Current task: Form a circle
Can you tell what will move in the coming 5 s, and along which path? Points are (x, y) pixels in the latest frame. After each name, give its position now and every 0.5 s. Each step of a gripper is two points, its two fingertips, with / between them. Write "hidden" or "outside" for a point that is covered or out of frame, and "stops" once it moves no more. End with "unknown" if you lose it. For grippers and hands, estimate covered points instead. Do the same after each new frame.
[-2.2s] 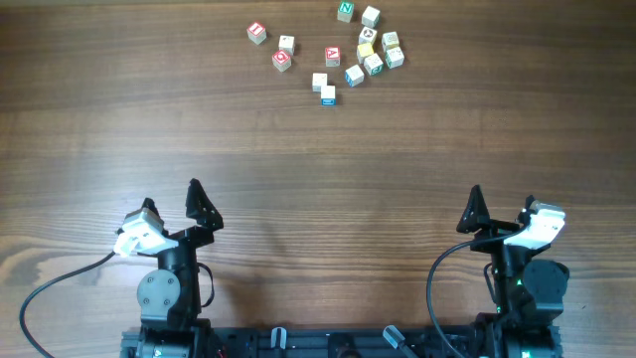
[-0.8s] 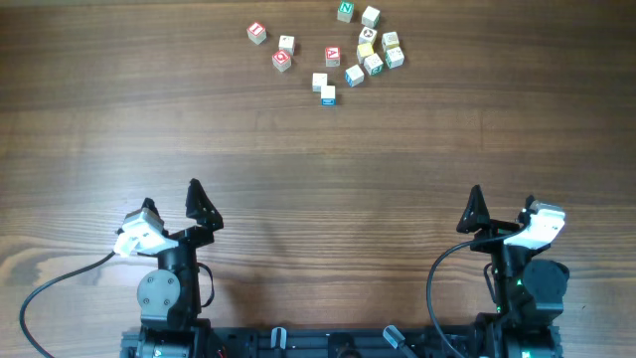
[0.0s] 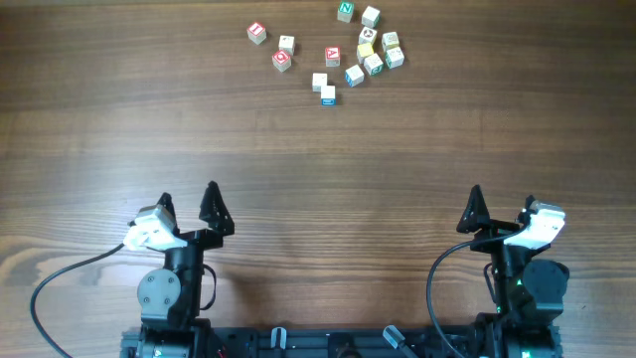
robot's left gripper: (168, 194)/(213, 183) (167, 200)/(214, 191) (179, 185)/(227, 176) (204, 178)/(249, 166) (207, 137)/(253, 122) (213, 110)/(257, 94) (211, 84)/(256, 69) (216, 82)/(260, 68) (215, 77)/(259, 63) (229, 47)/(278, 39) (281, 58)/(322, 53)

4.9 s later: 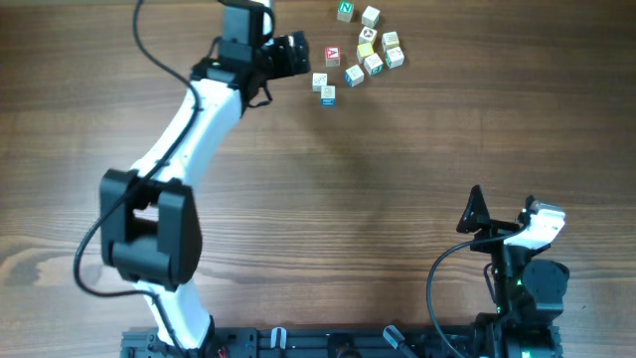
white letter block: (319, 83) hidden hidden hidden hidden hidden hidden hidden hidden hidden (322, 131)
robot's left gripper: (268, 56)/(310, 49) (301, 70)/(337, 68) (307, 78)/(335, 80) (315, 76)/(327, 77) (297, 42)/(310, 42) (315, 126)/(327, 124) (316, 132)/(330, 129) (309, 133)/(319, 127) (315, 135)/(330, 123) (311, 144)/(335, 127) (239, 147)/(284, 121)

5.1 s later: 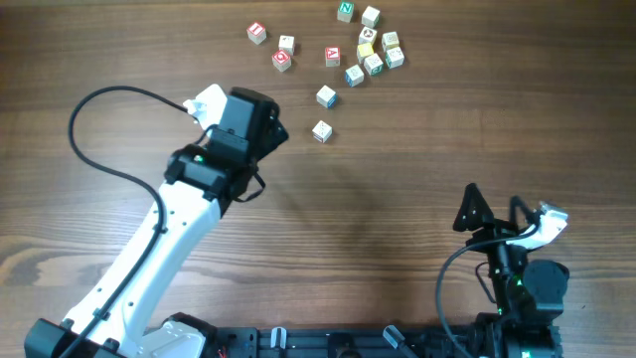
white block with blue letter: (354, 76) (354, 76) (354, 76) (354, 76) hidden hidden hidden hidden hidden (390, 141) (370, 130)
robot's left gripper: (225, 149)/(268, 119) (228, 121)/(268, 99) (229, 154)/(270, 135) (227, 162)/(269, 143) stops
robot's right gripper: (470, 185)/(507, 197) (448, 168)/(470, 179) (358, 91)/(391, 87) (328, 66)/(360, 56) (334, 68)/(358, 62) (339, 78)/(352, 75) (355, 83)/(366, 79) (410, 115)/(425, 110) (439, 164)/(455, 161) (373, 139)/(384, 135) (360, 133)/(370, 128)

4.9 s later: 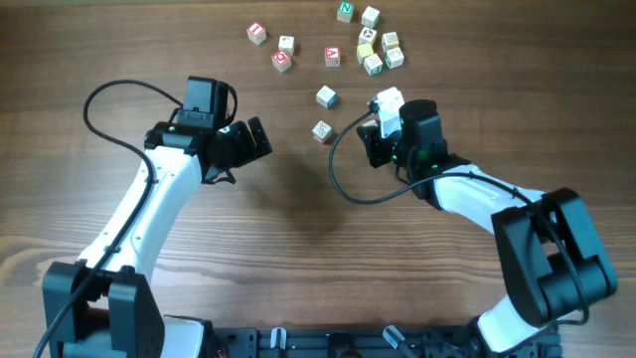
white block with blue letter: (370, 130) hidden hidden (359, 142) (357, 140) (356, 137) (352, 137) (348, 137) stops
robot's right gripper: (360, 130)/(370, 126) (334, 143)/(363, 125) (349, 156)/(371, 143) (357, 150)/(367, 144) (355, 141)/(364, 136) (351, 143)/(360, 137) (348, 143)/(357, 137) (336, 147)/(345, 141) (340, 142)/(349, 137) stops

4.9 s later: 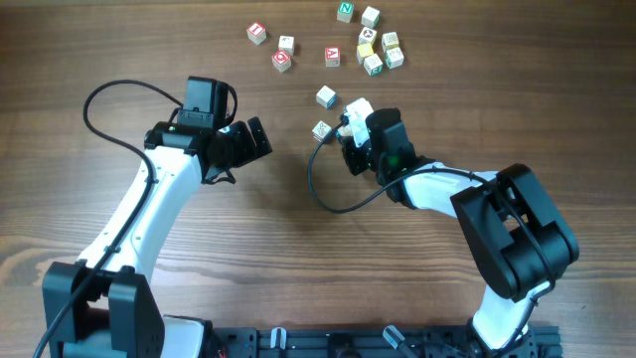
robot's right gripper: (341, 139)/(351, 133) (338, 141)/(353, 132) (335, 140)/(370, 124) (363, 126)/(363, 126) (358, 132)/(358, 132) (355, 133)/(355, 133) (354, 129)/(354, 129) (352, 130)/(353, 130) (348, 127)/(349, 127) (359, 127)/(359, 127) (350, 94)/(350, 94)

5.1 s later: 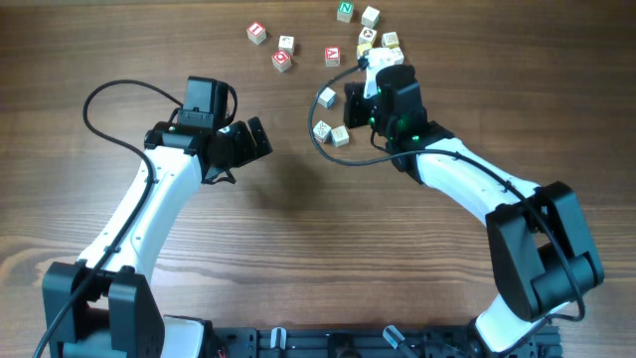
robot's right gripper: (345, 87)/(346, 87) (326, 98)/(326, 98) (326, 105)/(327, 105) (328, 112)/(328, 112) (322, 116)/(323, 116) stops

